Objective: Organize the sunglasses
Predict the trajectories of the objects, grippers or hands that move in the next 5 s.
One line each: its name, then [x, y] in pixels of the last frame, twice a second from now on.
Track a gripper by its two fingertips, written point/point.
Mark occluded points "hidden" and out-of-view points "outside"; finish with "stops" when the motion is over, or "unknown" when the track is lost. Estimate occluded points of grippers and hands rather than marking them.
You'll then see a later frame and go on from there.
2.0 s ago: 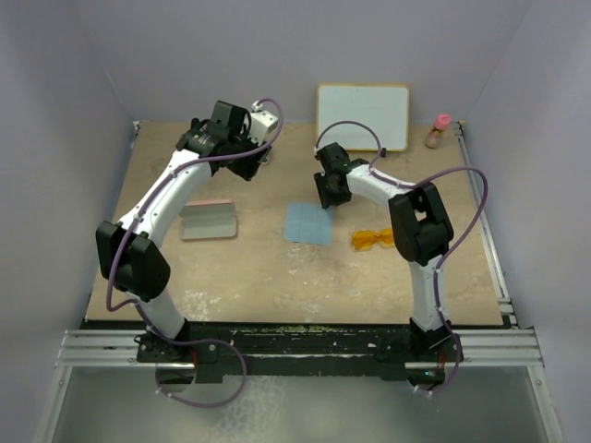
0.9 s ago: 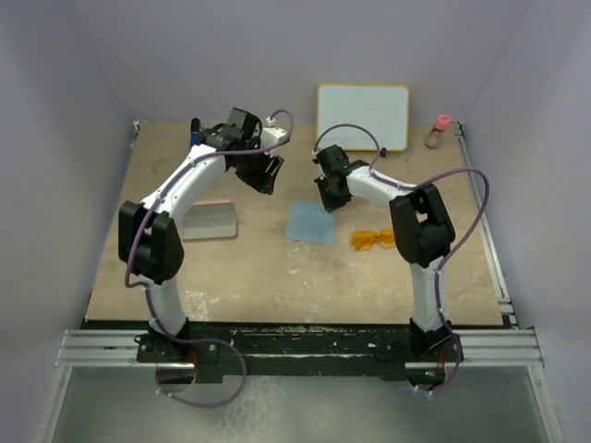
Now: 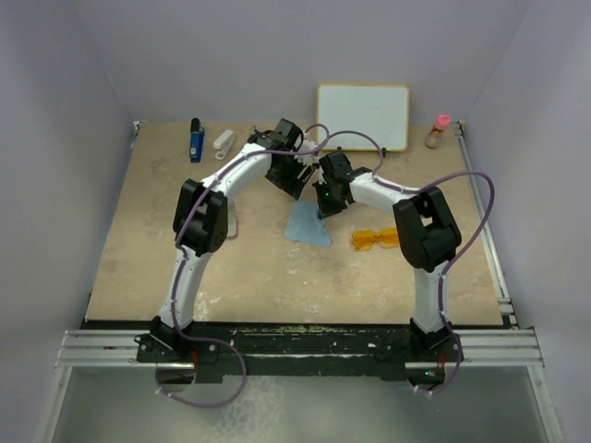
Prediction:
light blue cleaning cloth: [307, 224] [307, 224] [307, 224] [307, 224] [308, 224] [308, 224] [308, 224] [308, 224] [308, 224] [303, 215] [298, 210]
robot's left gripper: [283, 189]/[298, 200] [285, 187]/[300, 198] [284, 195]/[299, 204] [281, 198]/[297, 207] [283, 199]/[299, 208] [287, 200]/[296, 205] [289, 200]/[301, 207] [294, 204]/[301, 208] [300, 207]/[300, 207] [288, 201]/[288, 201] [281, 202]/[281, 202]
robot's right gripper: [321, 217]/[321, 217] [321, 217]/[321, 217] [323, 216]/[323, 216] [324, 216]/[324, 216] [323, 214]/[323, 214] [323, 213]/[323, 213] [323, 213]/[323, 213] [324, 214]/[324, 214] [324, 213]/[324, 213] [317, 202]/[317, 202] [309, 193]/[309, 193]

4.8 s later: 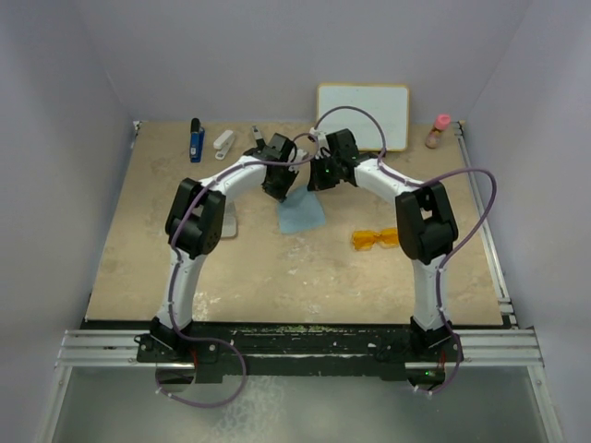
light blue cleaning cloth: [300, 210] [295, 209] [293, 208] [292, 207] [292, 206] [289, 206] [286, 207] [285, 210] [284, 209] [283, 206] [283, 202]
robot's left gripper: [283, 201]/[283, 201] [280, 194]/[280, 194] [280, 190]/[280, 190] [277, 190]/[277, 190] [275, 190]/[275, 190] [274, 189]/[274, 189] [271, 192]/[271, 192] [267, 199]/[267, 199] [268, 197]/[268, 197] [269, 189]/[269, 189] [267, 182]/[267, 182]
robot's right gripper: [309, 189]/[309, 189] [310, 195]/[310, 195] [308, 192]/[308, 192] [308, 190]/[308, 190] [307, 189]/[307, 189] [306, 194]/[306, 194] [300, 195]/[300, 195] [299, 200]/[299, 200] [299, 203]/[299, 203] [298, 194]/[298, 194] [300, 184]/[300, 184]

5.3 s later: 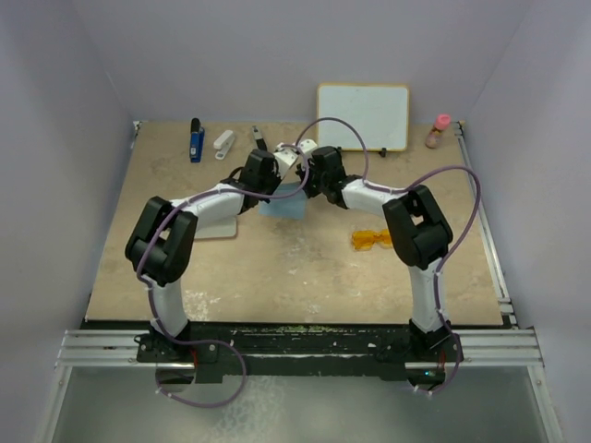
light blue cleaning cloth: [284, 201] [288, 204] [288, 202] [289, 192] stops
robot's left gripper: [266, 187]/[266, 187] [261, 191]/[261, 191] [256, 183]/[256, 183] [257, 183]/[257, 183] [259, 185]/[259, 185] [254, 183]/[265, 189] [239, 174]/[255, 180] [237, 178]/[253, 183] [238, 179]/[254, 185] [243, 182]/[259, 187] [261, 197]/[275, 202]
robot's right gripper: [302, 186]/[302, 186] [308, 192]/[308, 192] [297, 195]/[297, 195] [303, 171]/[305, 170] [309, 181]/[329, 177] [308, 193]/[321, 190] [302, 199]/[315, 196] [302, 201]/[312, 199] [301, 202]/[309, 200] [305, 202]/[305, 202] [301, 203]/[301, 203]

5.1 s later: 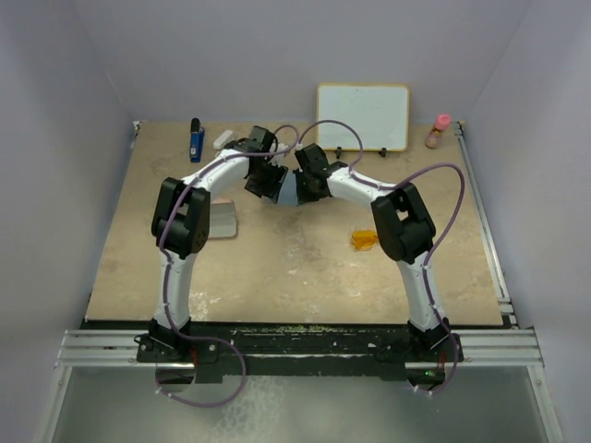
light blue cleaning cloth: [286, 188] [286, 188] [286, 188] [286, 188] [287, 189] [288, 191] [289, 195] [282, 202] [283, 202] [282, 207] [281, 199]
robot's left gripper: [262, 196]/[276, 201] [258, 194]/[273, 198] [260, 196]/[271, 199] [269, 200]/[280, 204] [273, 201]/[274, 202] [275, 204]/[275, 204] [271, 197]/[271, 197] [269, 188]/[269, 188] [271, 193]/[271, 193] [273, 196]/[273, 196] [265, 185]/[265, 185]
robot's right gripper: [301, 203]/[301, 203] [301, 203]/[301, 203] [301, 203]/[301, 203] [301, 203]/[301, 203] [300, 203]/[300, 203] [302, 204]/[302, 204] [304, 198]/[304, 198] [307, 195]/[307, 195] [307, 203]/[307, 203] [299, 192]/[299, 192] [302, 186]/[302, 186]

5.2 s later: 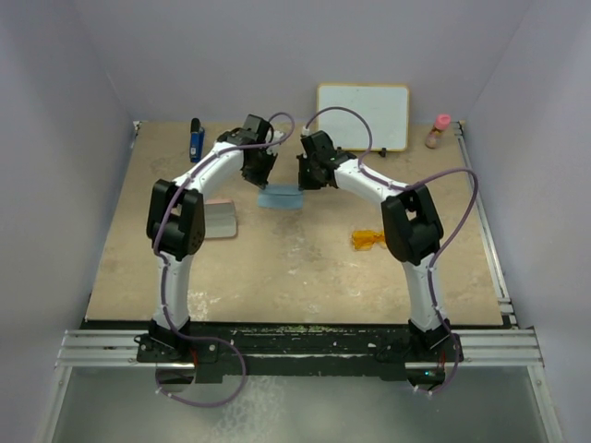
robot's left gripper: [265, 187]/[265, 187] [263, 190]/[263, 190] [262, 197]/[263, 197] [262, 202]/[263, 202] [261, 201]/[262, 201] [260, 200]/[260, 200] [253, 188]/[261, 191] [247, 180]/[258, 184] [247, 181]/[258, 184] [251, 181]/[263, 184] [252, 184]/[266, 189]
robot's right gripper: [301, 188]/[301, 188] [298, 188]/[298, 188] [300, 197]/[300, 197] [301, 199]/[301, 199] [301, 200]/[301, 200] [299, 201]/[304, 201] [298, 201]/[312, 201] [296, 194]/[310, 194] [293, 195]/[306, 195] [297, 196]/[299, 196] [297, 197]/[297, 197]

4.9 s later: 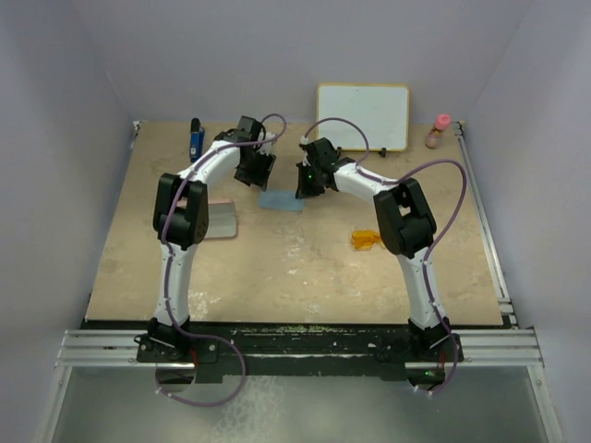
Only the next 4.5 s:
light blue cleaning cloth: [281, 200] [281, 200] [281, 200] [282, 200] [280, 205] [272, 205] [256, 218] [235, 227] [223, 224] [213, 227]
robot's left gripper: [252, 185]/[266, 189] [253, 186]/[267, 191] [263, 190]/[272, 193] [268, 193]/[268, 193] [268, 192]/[268, 192] [265, 195]/[265, 195] [246, 200]/[246, 200] [226, 213]/[226, 213] [211, 213]/[211, 213] [199, 218]/[199, 218]
robot's right gripper: [297, 197]/[297, 197] [297, 197]/[297, 197] [297, 197]/[297, 197] [297, 197]/[297, 197] [292, 201]/[292, 201] [285, 200]/[285, 200] [269, 216]/[269, 216] [248, 223]/[248, 223] [238, 217]/[238, 217] [230, 220]/[230, 220]

